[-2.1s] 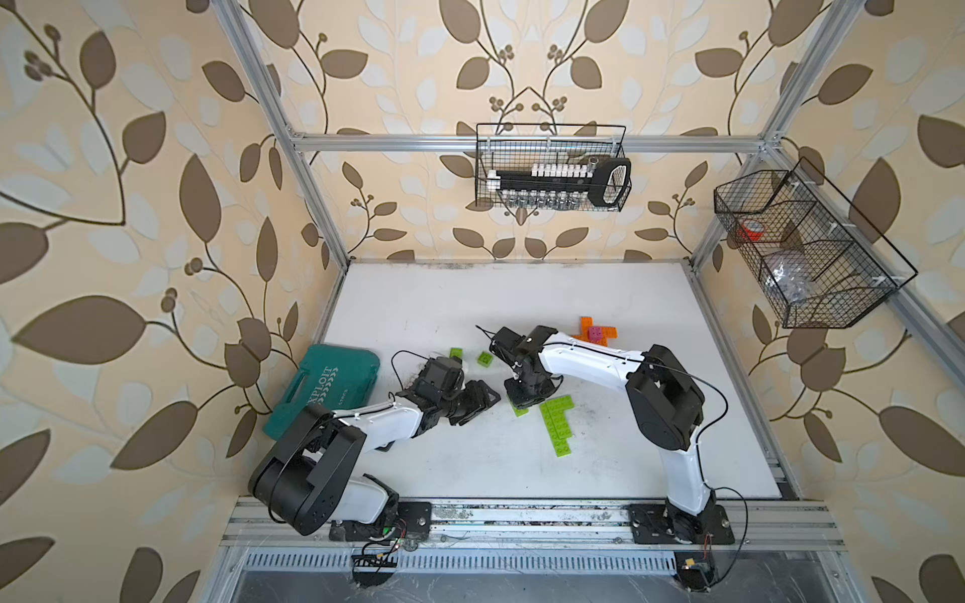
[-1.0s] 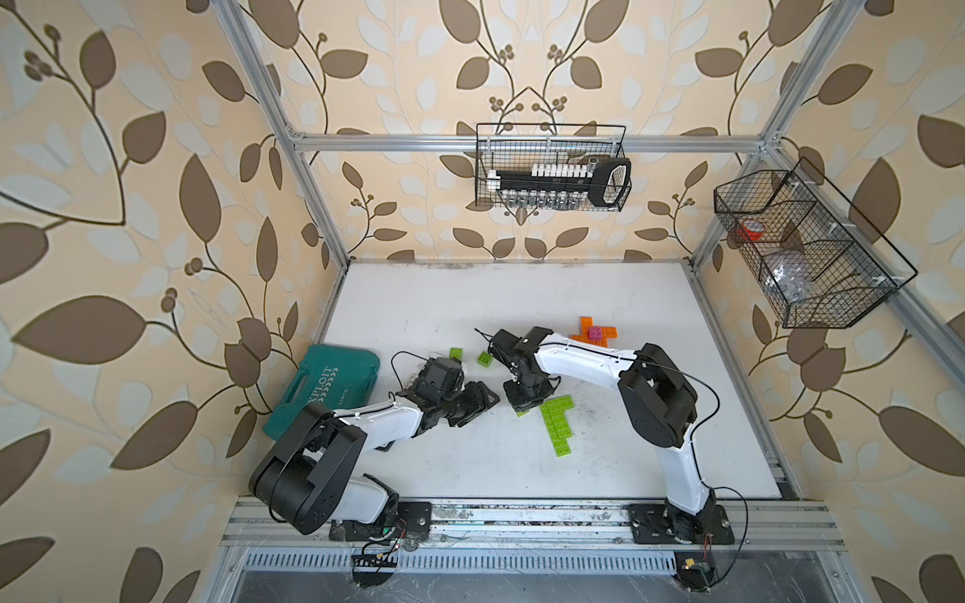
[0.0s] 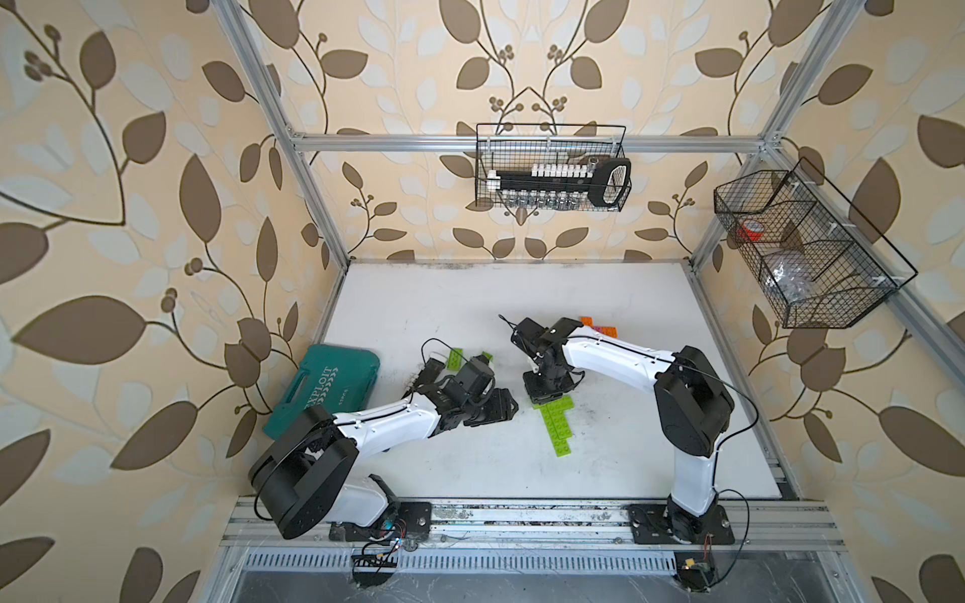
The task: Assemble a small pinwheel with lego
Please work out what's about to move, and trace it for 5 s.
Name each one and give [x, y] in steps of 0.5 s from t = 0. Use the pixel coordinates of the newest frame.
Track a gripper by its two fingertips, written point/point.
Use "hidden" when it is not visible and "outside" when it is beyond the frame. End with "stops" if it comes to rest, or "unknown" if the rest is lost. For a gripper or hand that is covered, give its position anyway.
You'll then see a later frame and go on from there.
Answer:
robot's left gripper: [494, 412]/[516, 408] [496, 414]/[519, 411] [495, 414]/[518, 412] [495, 413]/[518, 410] [497, 409]/[520, 407] [495, 411]/[519, 409] [480, 382]/[504, 380] [512, 409]/[523, 409] [506, 412]/[516, 410] [504, 408]/[515, 406] [500, 408]/[509, 406]

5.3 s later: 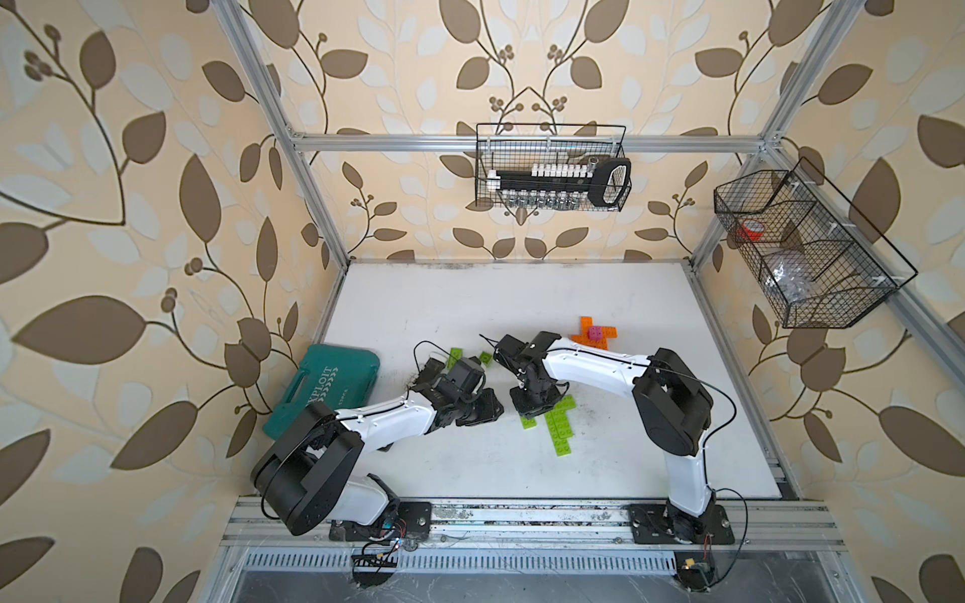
robot's left gripper: [493, 412]/[503, 410] [495, 413]/[503, 408] [501, 409]/[508, 404] [500, 409]/[507, 404] [498, 412]/[505, 408] [497, 410]/[506, 407] [513, 417]/[524, 417] [509, 418]/[519, 417] [497, 418]/[506, 415] stops

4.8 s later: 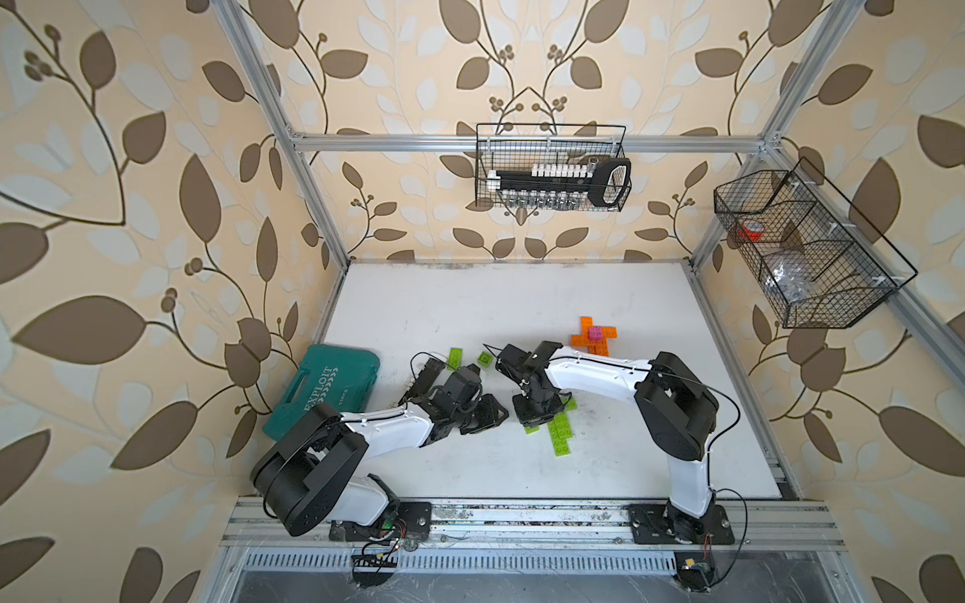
green rectangular lego brick: [529, 421] [529, 419] [533, 412] [540, 402] stops
robot's left gripper: [498, 418]/[507, 414] [499, 422]/[509, 419] [503, 415]/[513, 413] [515, 415]/[525, 415] [514, 417]/[525, 417] [514, 418]/[524, 418] [512, 417]/[523, 417] [511, 416]/[522, 417] [510, 417]/[521, 417] [496, 402]/[513, 401] [456, 365]/[475, 363]
robot's right gripper: [533, 425]/[537, 424] [534, 425]/[536, 425] [539, 412]/[541, 412] [546, 407]/[547, 407] [548, 408]/[549, 408] [548, 408]/[549, 408] [548, 407]/[550, 407] [548, 407]/[550, 406] [547, 406]/[551, 406] [544, 397]/[551, 396] [549, 365]/[558, 364]

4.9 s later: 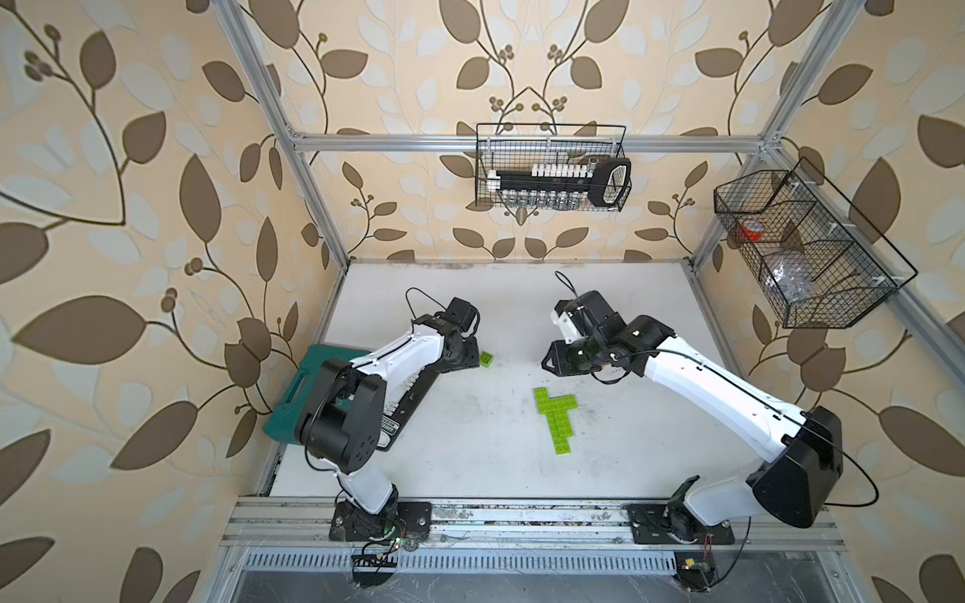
green rectangular lego brick: hidden [454, 359] [454, 359] [456, 361] [482, 308] [525, 281] [544, 273] [547, 273] [534, 312] [512, 392] [509, 428]
robot's left gripper: [456, 365]/[475, 362] [451, 350]/[470, 351] [450, 356]/[468, 357] [455, 358]/[466, 359] [474, 311]/[486, 309] [518, 268]/[525, 267] [547, 263]/[552, 264] [549, 264]/[553, 265] [505, 268]/[529, 267] [433, 331]/[461, 313] [418, 354]/[443, 331]
robot's right gripper: [544, 366]/[553, 365] [557, 369]/[565, 369] [559, 372]/[566, 372] [561, 373]/[567, 373] [593, 317]/[614, 322] [562, 276]/[566, 278] [545, 287]/[540, 285] [543, 286]/[541, 285] [538, 304]/[540, 302] [516, 412]/[521, 405] [518, 440]/[520, 432]

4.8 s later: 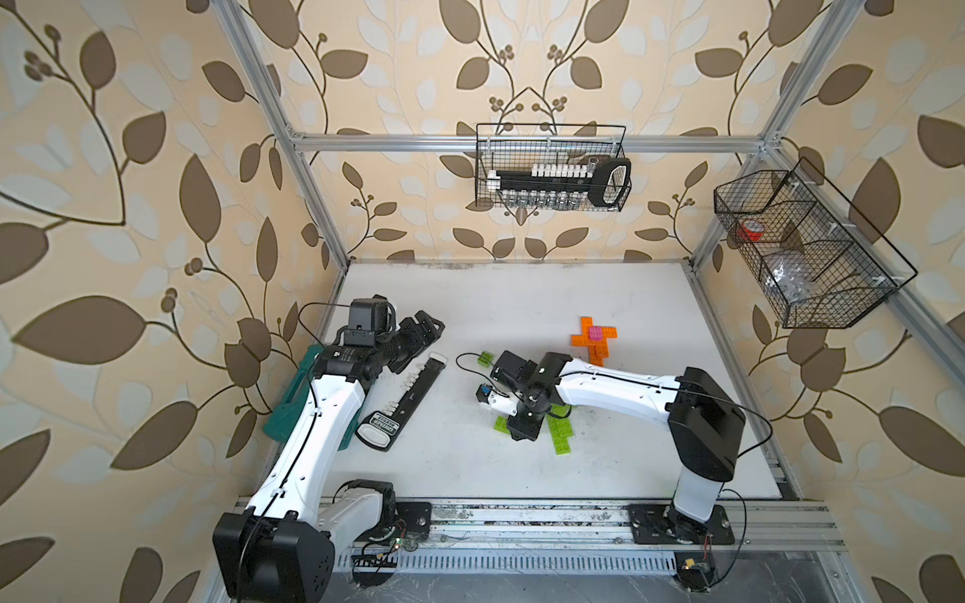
green rectangular lego brick: [508, 427] [512, 432] [513, 432] [513, 430] [513, 430] [514, 430] [516, 432] [517, 433] [521, 430] [531, 426] [540, 421]
robot's left gripper: [417, 349]/[443, 326] [419, 363]/[444, 340] [424, 382]/[448, 359] [458, 424]/[478, 414] [470, 428]/[489, 420] [470, 426]/[489, 419] [469, 425]/[488, 418] [469, 425]/[487, 418] [479, 422]/[497, 417] [494, 423]/[513, 420] [494, 423]/[513, 421]
robot's right gripper: [516, 435]/[519, 426] [521, 444]/[524, 430] [523, 434]/[527, 421] [526, 416]/[535, 412] [524, 430]/[531, 428] [522, 430]/[529, 428] [527, 431]/[531, 430] [529, 432]/[530, 432] [539, 423]/[539, 423] [551, 423]/[551, 423] [553, 420]/[553, 420]

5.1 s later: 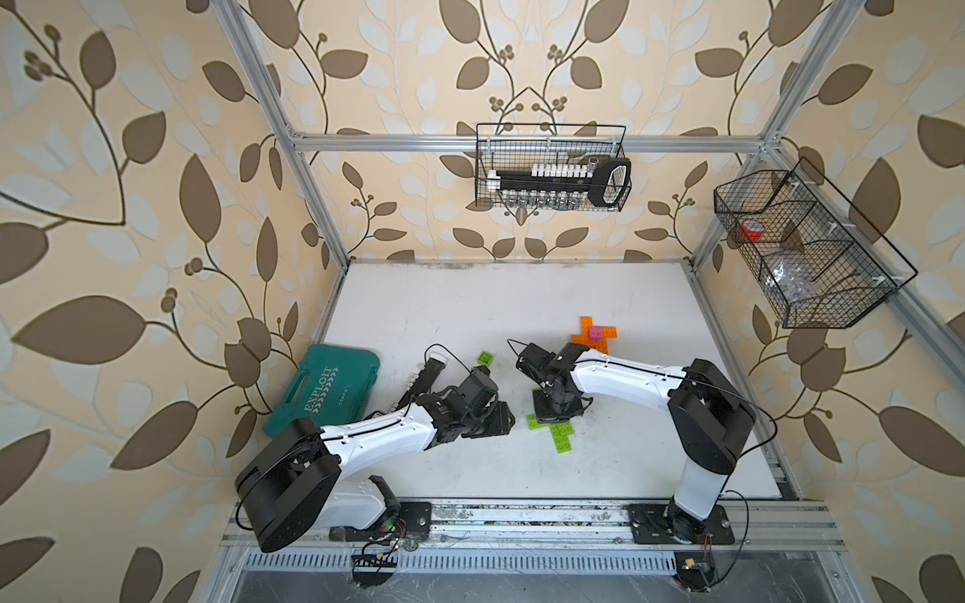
small green square lego brick: [484, 359] [484, 359] [484, 359] [484, 359] [484, 359] hidden [484, 359] [484, 359] [488, 359] [507, 343] [535, 317]
robot's left gripper: [494, 423]/[513, 421] [493, 422]/[512, 420] [493, 422]/[512, 420] [492, 423]/[511, 421] [490, 422]/[510, 420] [458, 366]/[484, 362] [475, 356]/[497, 361] [478, 359]/[495, 365] [484, 358]/[494, 361] [502, 334]/[512, 336] [533, 308]/[541, 316]
robot's right gripper: [553, 420]/[553, 420] [553, 420]/[553, 420] [553, 421]/[553, 421] [554, 419]/[555, 419] [553, 415]/[558, 415] [538, 378]/[545, 377] [557, 373]/[563, 372] [560, 374]/[565, 373] [566, 369]/[571, 369] [591, 350]/[596, 353] [586, 323]/[594, 329]

